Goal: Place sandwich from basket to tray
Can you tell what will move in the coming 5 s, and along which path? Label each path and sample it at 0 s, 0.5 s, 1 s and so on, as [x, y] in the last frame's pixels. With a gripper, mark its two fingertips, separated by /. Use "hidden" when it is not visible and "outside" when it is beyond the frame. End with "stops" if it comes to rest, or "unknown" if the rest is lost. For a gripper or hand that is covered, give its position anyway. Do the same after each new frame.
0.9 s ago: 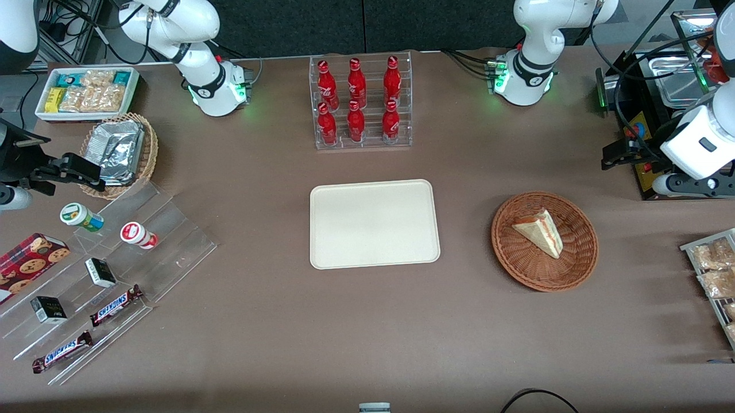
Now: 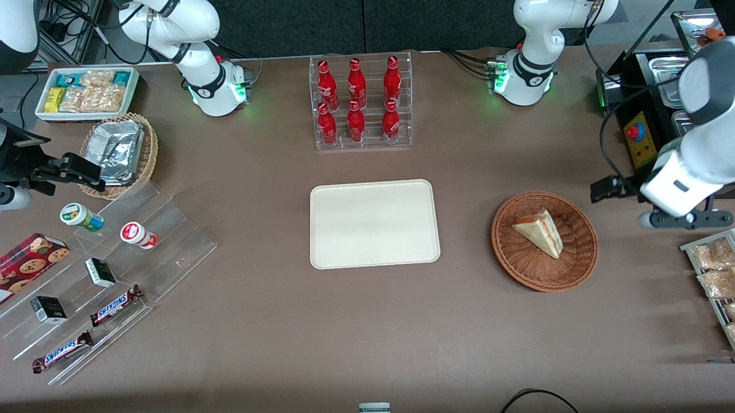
triangular sandwich: [541, 233] [541, 233] [541, 233] [541, 233] [541, 233] [541, 233] [541, 233] [541, 233] [529, 232] [497, 233] [434, 235]
gripper: [594, 198]/[637, 198] [571, 232]/[605, 218] [551, 247]/[581, 230] [541, 242]/[566, 222] [539, 233]/[561, 211] [537, 234]/[557, 213] [532, 234]/[551, 213] [536, 229]/[545, 219] [529, 219]/[533, 216] [496, 215]/[502, 213] [431, 215]/[437, 215]

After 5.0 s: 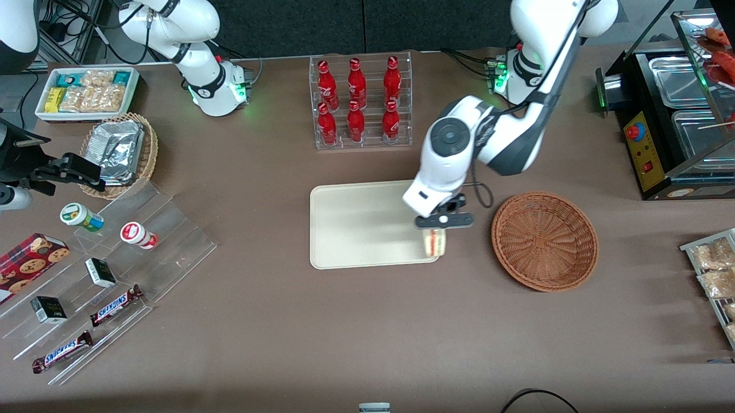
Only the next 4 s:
triangular sandwich: [434, 235] [389, 234] [374, 230] [366, 226] stops
gripper: [431, 215]/[437, 215] [385, 218]/[390, 217] [368, 216]/[373, 216] [365, 211]/[370, 211] [363, 212]/[370, 212] [353, 212]/[380, 212] [368, 224]/[401, 219] [440, 251]/[476, 244] [499, 244]/[538, 240]

